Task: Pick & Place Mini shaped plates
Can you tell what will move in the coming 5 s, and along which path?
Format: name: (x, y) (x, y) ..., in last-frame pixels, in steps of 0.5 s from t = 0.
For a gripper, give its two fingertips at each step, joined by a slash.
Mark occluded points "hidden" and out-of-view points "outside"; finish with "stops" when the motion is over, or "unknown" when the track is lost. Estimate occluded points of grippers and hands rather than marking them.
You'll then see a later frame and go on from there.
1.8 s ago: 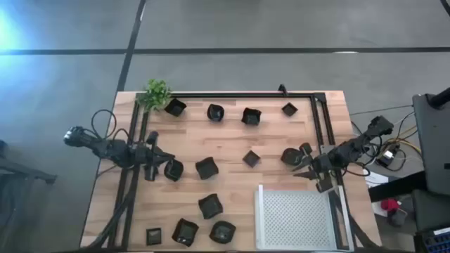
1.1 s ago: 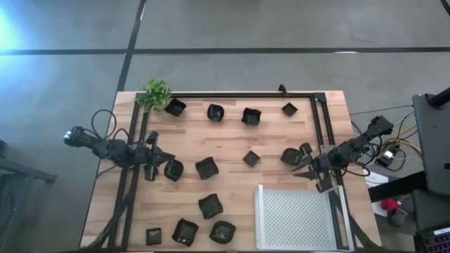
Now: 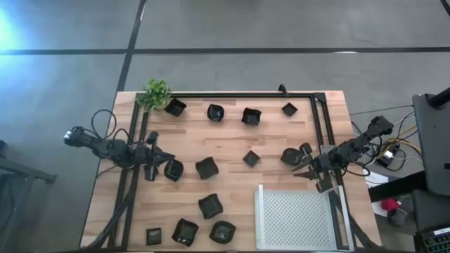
robot's left gripper: (176, 158)/(176, 158) (176, 158)/(176, 158) (176, 158)/(176, 158) (176, 158)/(176, 158) (173, 146)/(173, 146) (177, 137)/(177, 137) (187, 127)/(187, 127) (197, 129)/(197, 129) (202, 131)/(202, 131) stops
robot's right gripper: (293, 175)/(292, 172) (293, 175)/(292, 172) (300, 164)/(299, 161) (295, 140)/(296, 138) (297, 133)/(299, 130) (306, 119)/(308, 117) (306, 115)/(308, 113) (298, 116)/(300, 114) (276, 122)/(278, 119) (269, 116)/(271, 114) (264, 112)/(265, 111)

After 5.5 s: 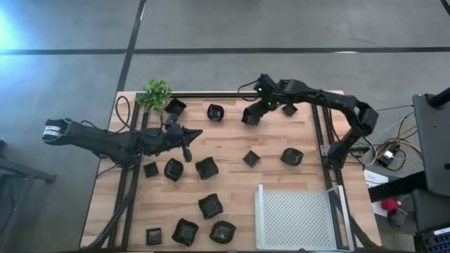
black square mini plate: (251, 117) (251, 117) (251, 117) (252, 117) (252, 118) (252, 119) (260, 117) (273, 125) (288, 150) (303, 179) (310, 204)
robot's right gripper: (261, 109)/(264, 107) (264, 118)/(269, 117) (258, 120)/(263, 120) (258, 122)/(262, 122) (258, 122)/(261, 122) (259, 122)/(259, 122) (266, 117)/(266, 117) (285, 121)/(285, 121) (297, 145)/(297, 145) (308, 173)/(308, 173) (314, 195)/(314, 195)

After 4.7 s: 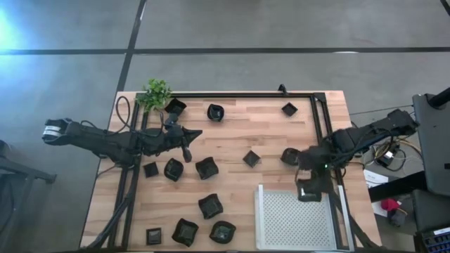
black square mini plate: (309, 190) (311, 213) (316, 227) (318, 234) stops
robot's left gripper: (202, 132)/(202, 132) (202, 132)/(202, 132) (203, 133)/(203, 133) (203, 133)/(203, 133) (203, 133)/(203, 133) (203, 133)/(203, 133) (203, 133)/(203, 133) (203, 133)/(203, 133) (199, 134)/(199, 134) (195, 136)/(195, 136) (192, 143)/(192, 143)
robot's right gripper: (313, 181)/(313, 181) (312, 203)/(312, 203) (315, 216)/(315, 216) (315, 224)/(315, 224) (314, 224)/(314, 224) (313, 226)/(313, 225) (314, 228)/(312, 222) (316, 230)/(315, 224) (296, 208)/(296, 204) (283, 162)/(285, 158) (286, 144)/(289, 141)

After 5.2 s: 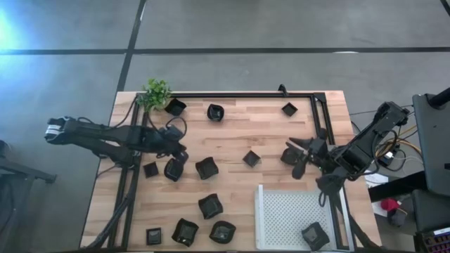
black leaf-shaped mini plate: (216, 112) (216, 112) (216, 112) (216, 112) (216, 112) (216, 113) (217, 112) (219, 108) (229, 98) (241, 98) (247, 103)
robot's left gripper: (185, 148)/(185, 148) (196, 130)/(196, 130) (202, 121)/(202, 121) (206, 117)/(207, 117) (207, 117)/(210, 117) (207, 117)/(210, 117) (209, 116)/(209, 116) (209, 106)/(210, 106) (221, 97)/(221, 97) (232, 94)/(232, 94) (237, 100)/(237, 100)
robot's right gripper: (287, 142)/(289, 139) (286, 139)/(289, 136) (286, 139)/(289, 136) (286, 139)/(289, 136) (287, 138)/(289, 136) (287, 138)/(289, 135) (287, 138)/(289, 135) (287, 137)/(289, 134) (279, 125)/(281, 123) (270, 121)/(271, 119) (264, 115)/(266, 113)

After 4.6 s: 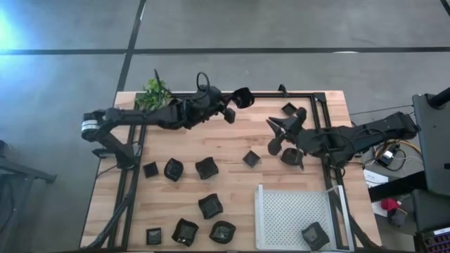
black leaf-shaped mini plate: (243, 98) (248, 104) (251, 109) (251, 109) (250, 110) (251, 111) stops
robot's left gripper: (233, 95)/(233, 95) (238, 100)/(238, 100) (242, 104)/(242, 104) (241, 105)/(241, 105) (241, 104)/(241, 104) (242, 107)/(242, 107) (242, 107)/(242, 107) (242, 106)/(242, 106) (242, 107)/(242, 107) (241, 107)/(243, 110) (242, 109)/(244, 112)

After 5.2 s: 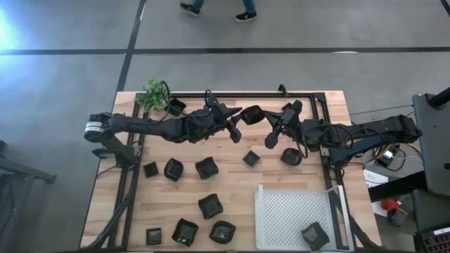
black leaf-shaped mini plate: (252, 115) (253, 114) (254, 113) (256, 115) (262, 132) (274, 162) (284, 191) (283, 212) (278, 227) stops
robot's left gripper: (242, 109)/(244, 112) (241, 109)/(244, 112) (239, 111)/(242, 114) (227, 110)/(230, 114) (217, 112)/(219, 116) (216, 115)/(218, 119) (217, 117)/(219, 121) (217, 118)/(219, 122) (220, 126)/(221, 130) (221, 139)/(221, 144) (221, 140)/(221, 144)
robot's right gripper: (263, 112)/(263, 112) (264, 111)/(264, 111) (265, 110)/(265, 110) (265, 111)/(265, 111) (271, 123)/(271, 123) (275, 158)/(275, 158) (289, 180)/(289, 180) (281, 203)/(281, 203) (277, 217)/(277, 217) stops

